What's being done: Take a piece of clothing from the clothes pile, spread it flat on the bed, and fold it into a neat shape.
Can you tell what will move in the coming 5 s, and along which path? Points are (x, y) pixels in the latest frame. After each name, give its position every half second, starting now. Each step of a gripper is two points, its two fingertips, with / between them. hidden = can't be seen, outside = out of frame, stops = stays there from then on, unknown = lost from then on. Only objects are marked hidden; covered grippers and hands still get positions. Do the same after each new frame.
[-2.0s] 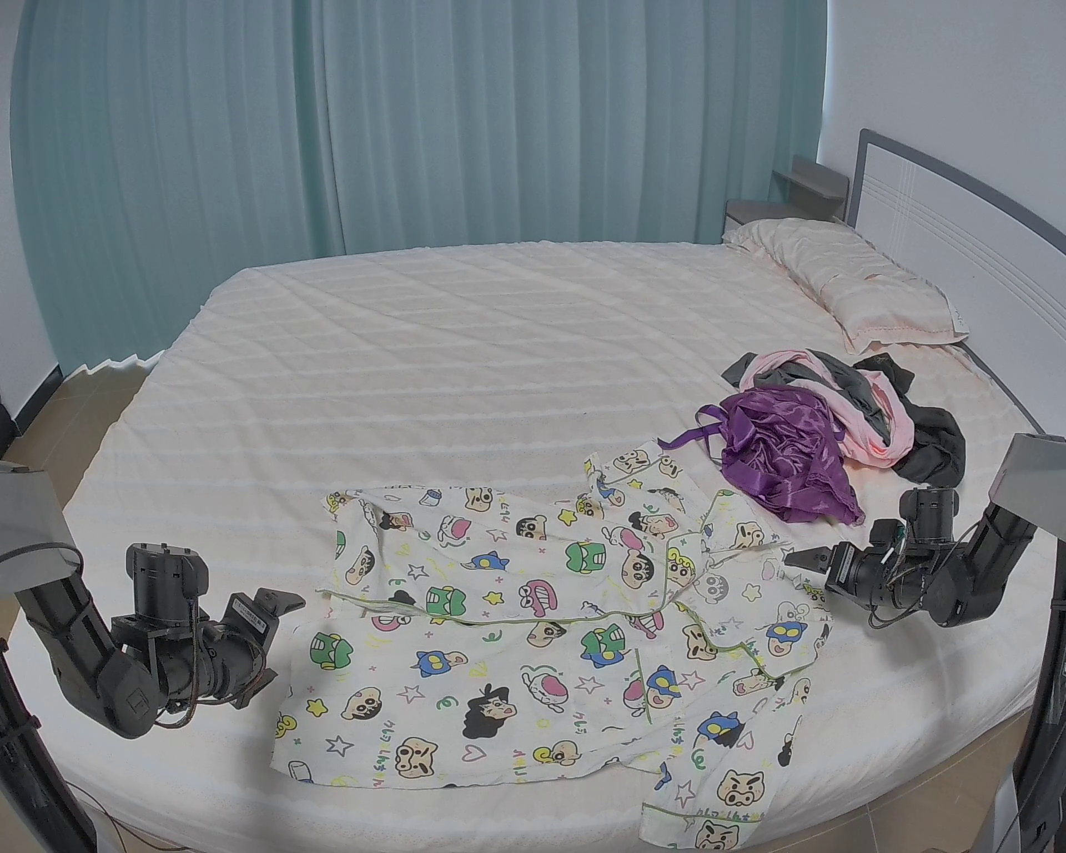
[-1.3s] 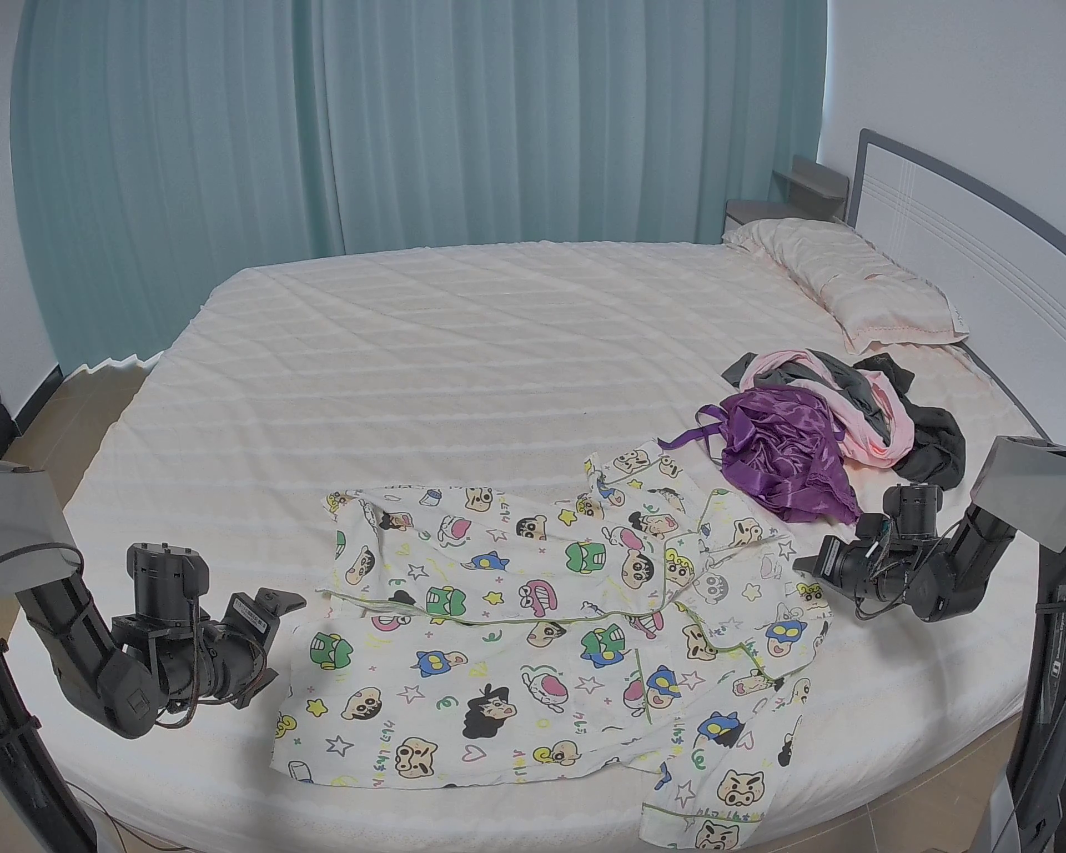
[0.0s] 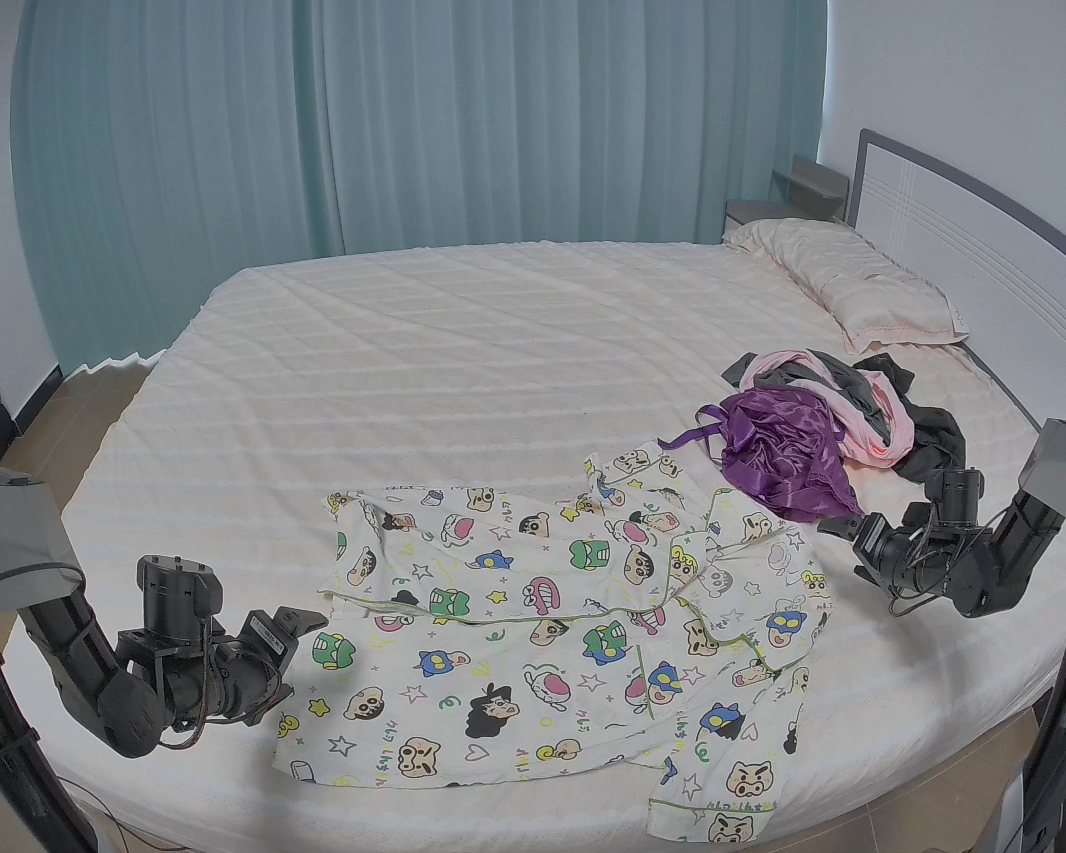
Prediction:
white cartoon-print pajama shirt: (568, 640) (568, 640) (568, 621) (567, 609) (566, 596) (565, 586) stops
robot's left gripper: (288, 686)/(322, 621) (280, 720)/(323, 659) (296, 751)/(343, 690) (295, 756)/(345, 698) (300, 718)/(342, 661) (298, 682)/(300, 678) stops
robot's right gripper: (823, 525)/(857, 567) (838, 566)/(871, 613) (838, 598)/(870, 642) (830, 609)/(863, 652) (799, 646)/(837, 682) (757, 663)/(801, 692) (749, 644)/(762, 652) (756, 602)/(761, 605) (771, 610)/(818, 637) (739, 685)/(792, 699) (736, 698)/(773, 705)

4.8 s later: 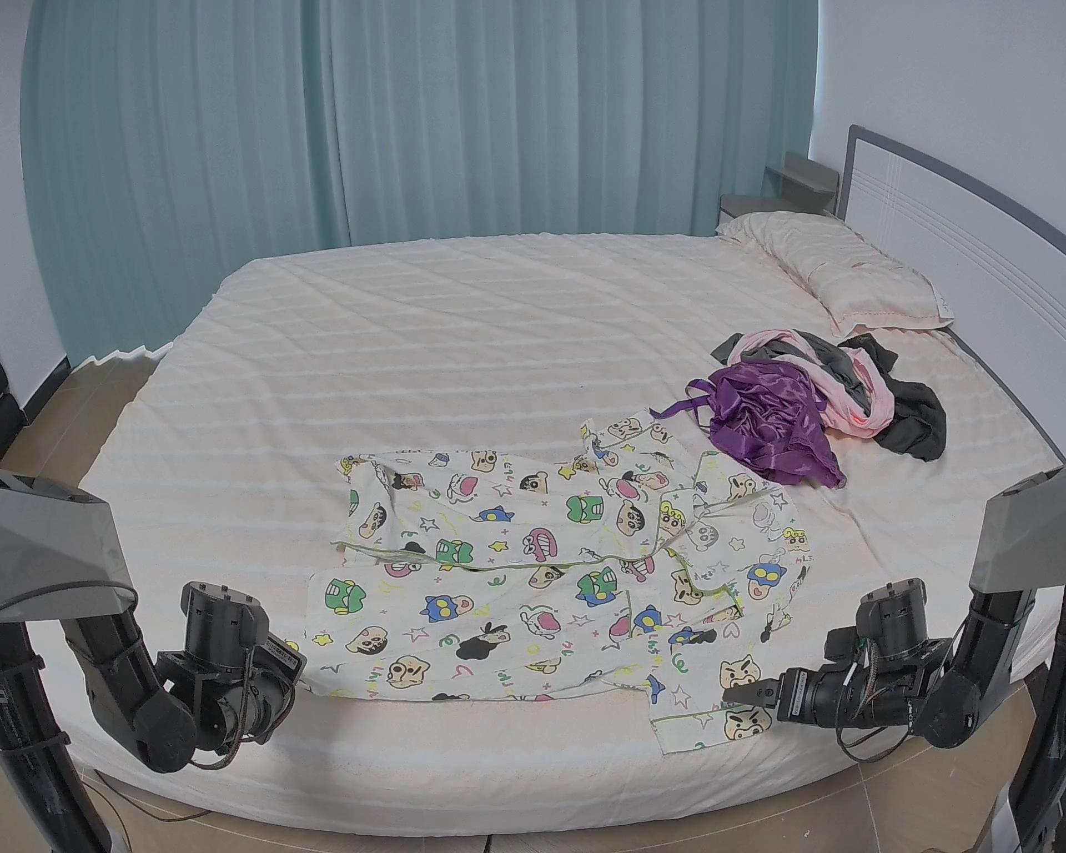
white cartoon-print pajama shirt: (563, 578) (565, 583) (568, 591) (568, 601) (568, 609) (568, 615) (566, 616) (566, 620) (566, 636) (566, 650) (566, 650)
robot's left gripper: (293, 676)/(295, 672) (293, 683)/(295, 679) (308, 709)/(310, 705) (313, 744)/(316, 741) (314, 767)/(318, 764) (288, 791)/(346, 749) (284, 676)/(329, 616) (274, 689)/(311, 624) (280, 679)/(315, 612) (305, 636)/(337, 569) (309, 618)/(319, 598)
robot's right gripper: (727, 692)/(781, 704) (775, 720)/(778, 720) (802, 739)/(805, 740) (816, 758)/(820, 758) (824, 770)/(828, 770) (806, 775)/(849, 773) (809, 681)/(860, 696) (827, 650)/(868, 683) stops

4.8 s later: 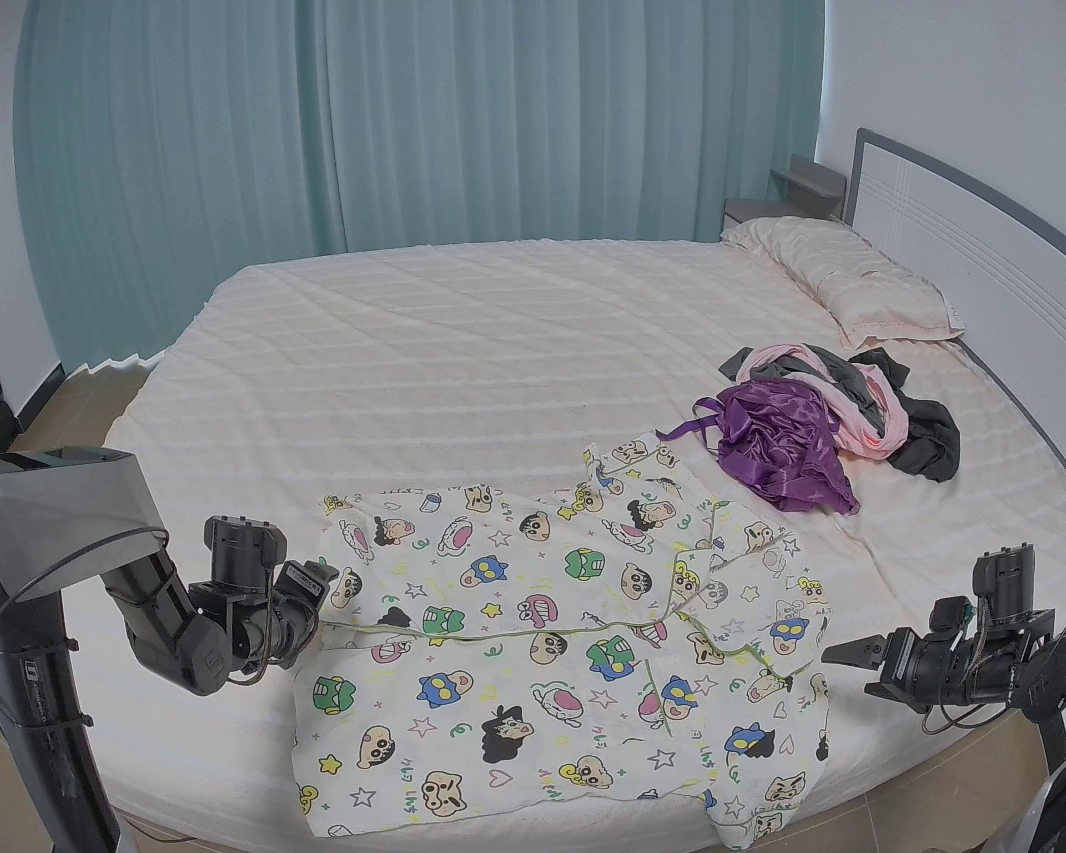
white cartoon-print pajama shirt: (566, 650) (565, 650) (565, 650) (565, 651) (566, 676) (566, 689) stops
robot's left gripper: (307, 631)/(335, 575) (302, 636)/(305, 633) (286, 655)/(308, 626) (269, 652)/(312, 591) (268, 648)/(309, 586) (273, 602)/(314, 542) (281, 553)/(326, 506) (308, 566)/(352, 527) (311, 556)/(354, 517) (310, 554)/(355, 518) (318, 544)/(343, 524)
robot's right gripper: (825, 654)/(867, 686) (824, 658)/(866, 689) (823, 661)/(865, 692) (824, 659)/(866, 689) (823, 662)/(866, 692) (820, 665)/(863, 694) (815, 670)/(859, 697) (805, 681)/(850, 706) stops

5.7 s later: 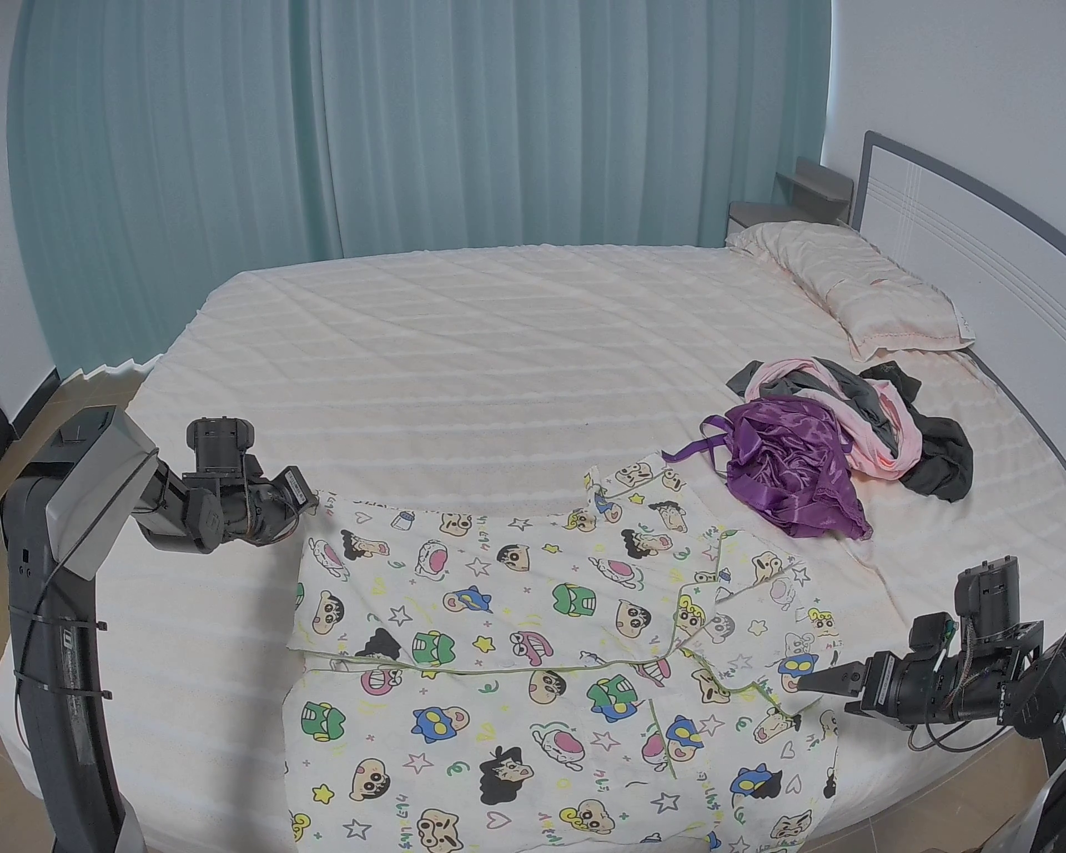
robot's left gripper: (311, 504)/(314, 502) (300, 502)/(305, 497) (270, 534)/(312, 490) (253, 584)/(293, 530) (263, 618)/(298, 558) (277, 634)/(308, 569) (281, 645)/(313, 581) stops
robot's right gripper: (801, 682)/(847, 706) (801, 680)/(847, 704) (794, 576)/(838, 608) (722, 455)/(770, 492) (653, 469)/(706, 498) (642, 482)/(691, 504) (678, 478)/(681, 479) (688, 490)/(691, 491) (681, 459)/(718, 481) (672, 450)/(720, 482) (697, 479)/(701, 482)

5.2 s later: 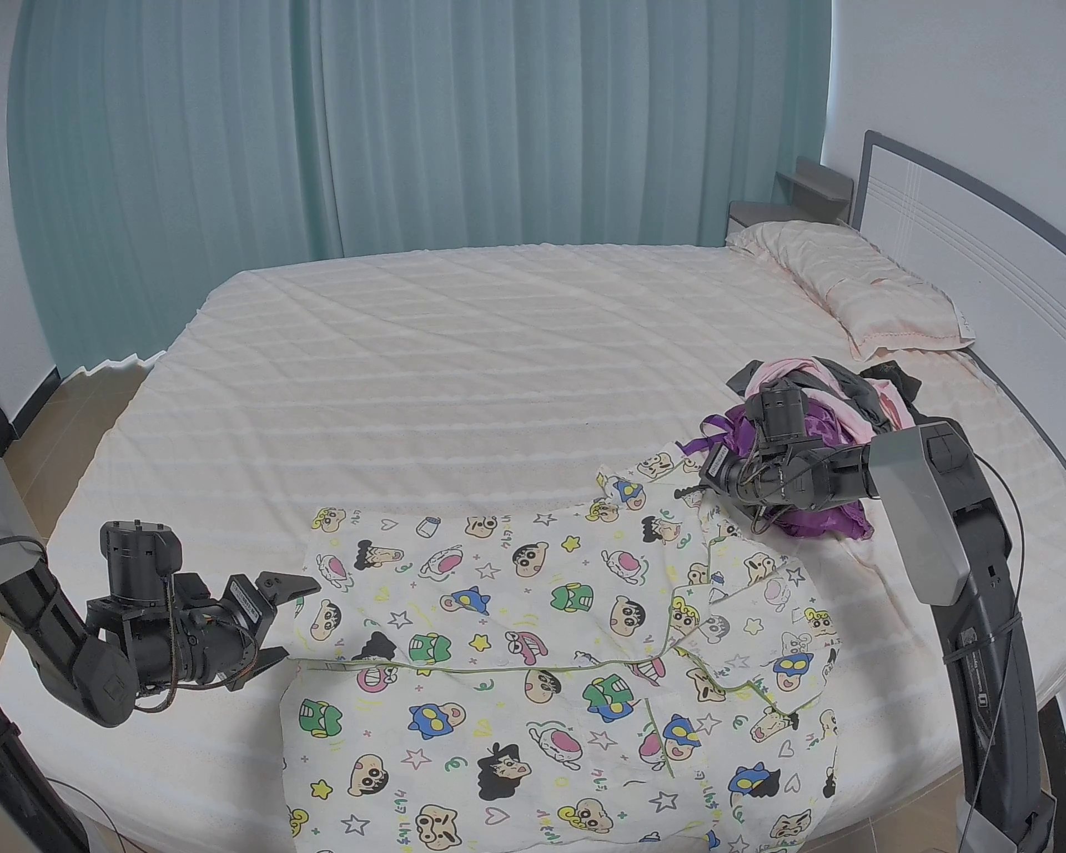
white cartoon-print pajama shirt: (565, 680) (566, 678) (570, 675) (570, 676) (570, 676) (570, 676) (570, 676) (568, 646) (568, 625) (568, 613) (568, 609)
robot's left gripper: (284, 651)/(317, 587) (284, 650)/(316, 586) (283, 642)/(314, 579) (283, 646)/(315, 583) (284, 652)/(316, 591) (286, 663)/(320, 602) (297, 676)/(335, 616) (304, 701)/(344, 642) (323, 759)/(367, 701) (309, 786)/(360, 731) (317, 788)/(372, 739)
robot's right gripper: (706, 483)/(708, 485) (712, 477)/(715, 479) (717, 447)/(719, 449) (703, 425)/(736, 450) (709, 394)/(758, 429) (740, 468)/(789, 509) (782, 573)/(828, 617) (811, 621)/(848, 668) (808, 634)/(845, 680) (802, 643)/(840, 687) (801, 644)/(839, 688)

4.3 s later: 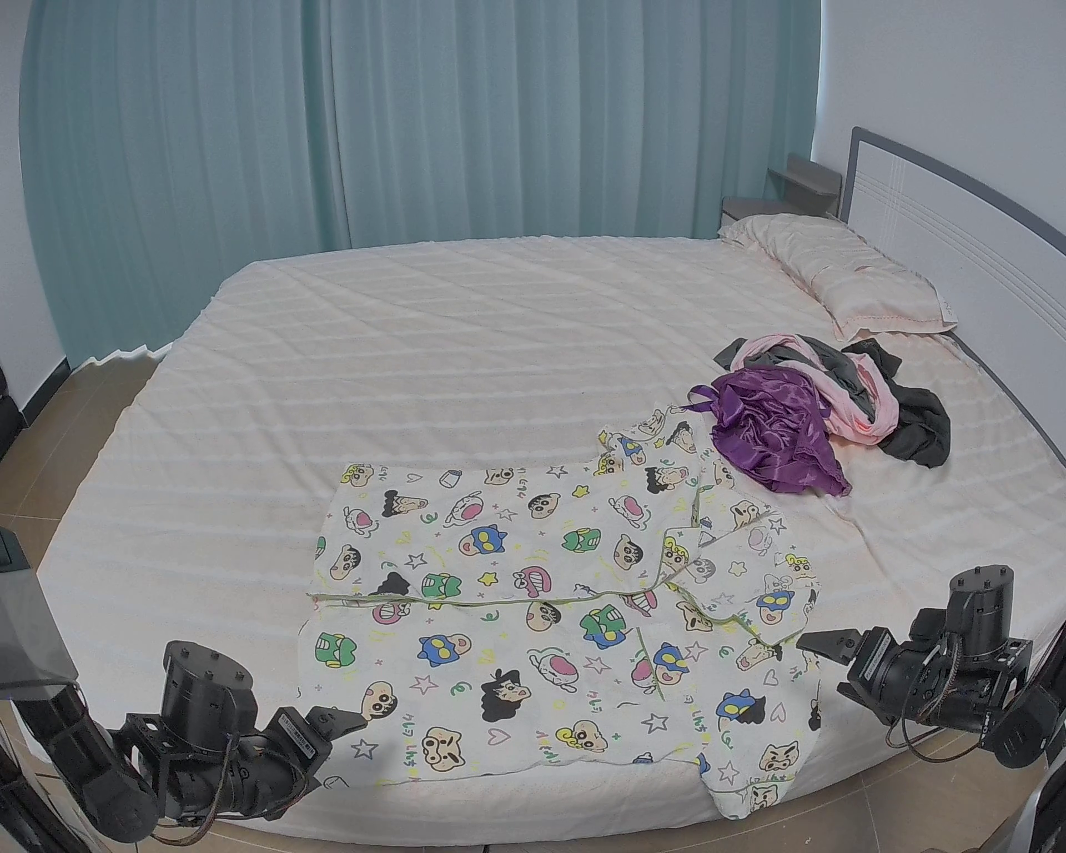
white cartoon-print pajama shirt: (568, 615) (568, 610) (568, 608) (568, 608) (568, 606) (569, 601) (570, 597) (569, 579) (567, 563) stops
robot's left gripper: (317, 781)/(363, 722) (315, 793)/(371, 744) (312, 789)/(367, 741) (326, 756)/(337, 744) (317, 722)/(320, 718) (304, 699)/(307, 695) (300, 696)/(303, 692) (300, 688)/(303, 684) (300, 659)/(303, 655) stops
robot's right gripper: (803, 639)/(842, 684) (801, 644)/(840, 688) (800, 644)/(839, 689) (796, 649)/(836, 692) (791, 645)/(832, 688) (776, 653)/(830, 673) (762, 660)/(811, 674) (789, 597)/(792, 598) (776, 552)/(797, 563) (795, 558)/(841, 586) (767, 661)/(818, 673)

